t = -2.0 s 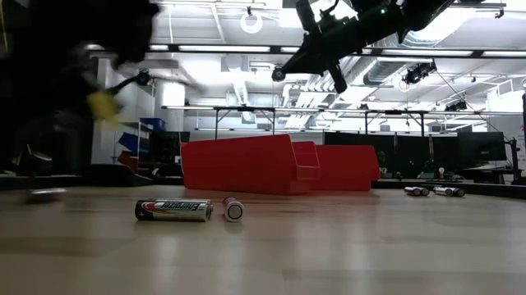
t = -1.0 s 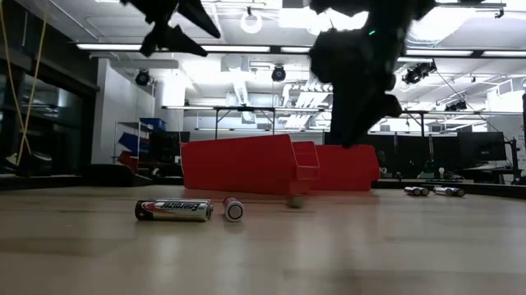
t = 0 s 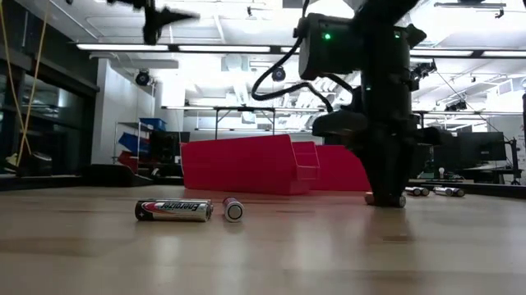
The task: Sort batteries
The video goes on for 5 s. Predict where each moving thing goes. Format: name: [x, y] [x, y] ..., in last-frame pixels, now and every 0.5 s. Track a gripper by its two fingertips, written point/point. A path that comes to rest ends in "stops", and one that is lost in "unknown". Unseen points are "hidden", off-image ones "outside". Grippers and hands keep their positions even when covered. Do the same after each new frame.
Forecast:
black and copper battery: [385, 200] [334, 81] hidden hidden hidden hidden hidden hidden hidden hidden hidden
silver battery: [413, 191] [413, 191] [413, 191] [413, 191] [413, 191] [413, 191] [411, 191] [393, 184] [328, 136] hidden hidden
robot's left gripper: [199, 19]/outside outside [204, 15]/outside [212, 21]/outside [202, 13]/outside [208, 25]/[208, 6] [208, 22]/[208, 3] [207, 26]/[208, 7] stops
robot's right gripper: [376, 208]/[381, 208] [332, 84]/[334, 85] [303, 74]/[304, 76] [270, 136]/[275, 140] [299, 104]/[315, 113] [393, 165]/[413, 164] [394, 189]/[414, 189] [394, 200]/[411, 198] [310, 111]/[313, 112] [274, 113]/[282, 121] [356, 129]/[369, 131]

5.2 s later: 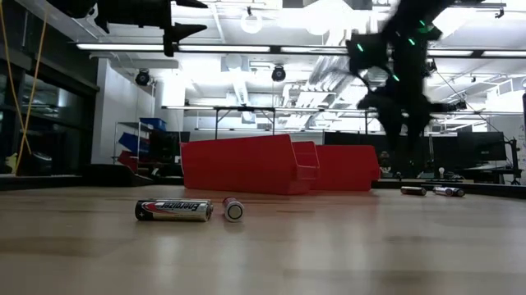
robot's left gripper: [206, 26]/[207, 8] [206, 27]/[207, 8] [206, 28]/[208, 10] [206, 30]/[208, 12] [206, 30]/[208, 12] [206, 30]/[208, 11] [206, 30]/[208, 11] [206, 30]/[208, 11] [206, 31]/[208, 12] [203, 33]/[205, 15] [201, 40]/[203, 23]
robot's right gripper: [395, 155]/[409, 155] [401, 195]/[415, 193] [352, 157]/[355, 158] [274, 117]/[280, 122] [343, 122]/[356, 122] [409, 159]/[426, 158] [419, 173]/[435, 174] [434, 177]/[443, 183] [410, 172]/[418, 175] [434, 178]/[434, 178] [436, 184]/[436, 184]

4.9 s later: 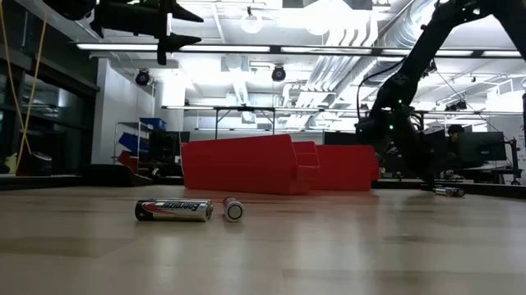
black and copper battery: [431, 188] [427, 188] hidden hidden hidden hidden hidden [419, 158] [331, 94] hidden hidden
red plastic bin: [330, 168] [330, 168] [317, 167] [312, 167] [312, 167] [311, 167] [308, 167] stops
robot's left gripper: [201, 38]/[203, 21] [202, 42]/[204, 24] [202, 40]/[204, 21] [202, 40]/[204, 21] [202, 40]/[204, 21] [201, 47]/[204, 28] [201, 47]/[204, 29] [203, 32]/[203, 12] [202, 31]/[203, 12] [201, 24]/[201, 5] [201, 22]/[201, 2]
robot's right gripper: [434, 185]/[434, 185] [424, 193]/[424, 193] [428, 186]/[428, 186] [423, 169]/[426, 168] [435, 194]/[455, 191] [441, 197]/[461, 194] [438, 200]/[443, 199] [419, 167]/[423, 168] [319, 77]/[320, 80] [266, 113]/[271, 120] [314, 111]/[330, 115]

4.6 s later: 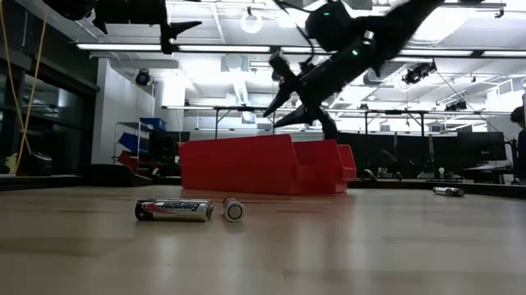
silver battery: [455, 192] [455, 192] [455, 192] [455, 192] [457, 192] [429, 178] [382, 154] [335, 130] hidden hidden hidden
silver battery: [443, 191] [443, 191] [443, 191] [443, 191] [443, 191] [441, 191] [439, 191] [436, 192] [436, 192] [436, 192] [430, 188]
robot's right gripper: [263, 115]/[272, 125] [351, 114]/[367, 116] [445, 146]/[469, 147] [441, 179]/[464, 175] [449, 189]/[472, 184] [454, 199]/[475, 193] [472, 170]/[475, 169] [331, 121]/[333, 123] [322, 119]/[336, 129] [419, 151]/[444, 152] [427, 186]/[452, 187]

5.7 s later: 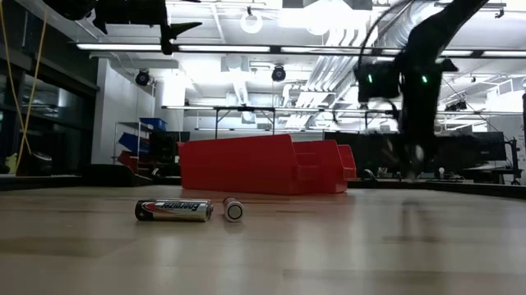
silver Energizer battery: [173, 210] [173, 210] [173, 210] [173, 210] [173, 210] [173, 210] [159, 212] [169, 211] [173, 210] [166, 209] [159, 209]
silver Energizer battery: [233, 209] [233, 209] [233, 209] [233, 209] [233, 209] [233, 209] [233, 209] [233, 209] [237, 209] [255, 174] [271, 119]
black and copper battery: hidden hidden hidden hidden hidden hidden [181, 207] [190, 206] [199, 203] [208, 199] [217, 196]
robot's left gripper: [201, 22]/[201, 3] [201, 22]/[201, 3] [215, 11]/outside [219, 93]/[202, 87] [284, 136]/[250, 144] [265, 158]/[214, 167] [274, 188]/[228, 198] [283, 175]/[238, 184] [278, 205]/[232, 216] [253, 199]/[247, 199] [282, 98]/[283, 97]
robot's right gripper: [406, 180]/[411, 180] [323, 145]/[327, 147] [314, 104]/[329, 111] [334, 84]/[347, 90] [310, 41]/[322, 56] [306, 6]/[318, 24] [306, 3]/[318, 21] [308, 8]/[321, 25] [309, 9]/[322, 26] [309, 9]/[322, 26] [313, 3]/[325, 20]

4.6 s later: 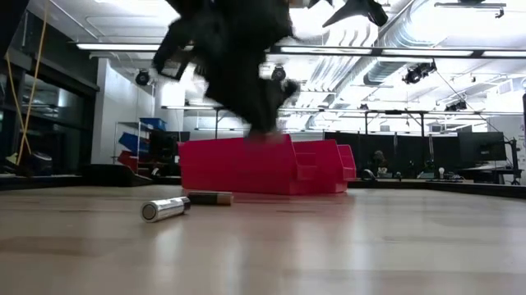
silver Energizer battery: [165, 209] [158, 209] [159, 209] [159, 209] [165, 197] [203, 138] [241, 80] hidden hidden hidden hidden
silver Energizer battery: [265, 138] [273, 115] hidden hidden hidden hidden hidden hidden hidden hidden hidden
black and copper battery: [210, 198] [219, 196] [225, 194] [230, 192] [235, 191] stops
robot's left gripper: [269, 147]/[265, 147] [278, 111]/[279, 110] [268, 107]/[273, 103] [154, 88]/[110, 88] [201, 157]/[144, 171] [154, 225]/[104, 231] [204, 108]/[200, 106] [281, 115]/[282, 114] [279, 113]/[287, 106] [239, 56]/[244, 40] [220, 44]/[222, 25]
robot's right gripper: [309, 9]/[322, 26] [313, 4]/[326, 21] [313, 4]/[326, 21] [315, 6]/[327, 23] [314, 6]/[327, 23] [315, 7]/[328, 24] [318, 7]/[331, 23] [325, 4]/[337, 19] [325, 8]/[336, 22] [308, 43]/[320, 60] [494, 133]/[502, 144]

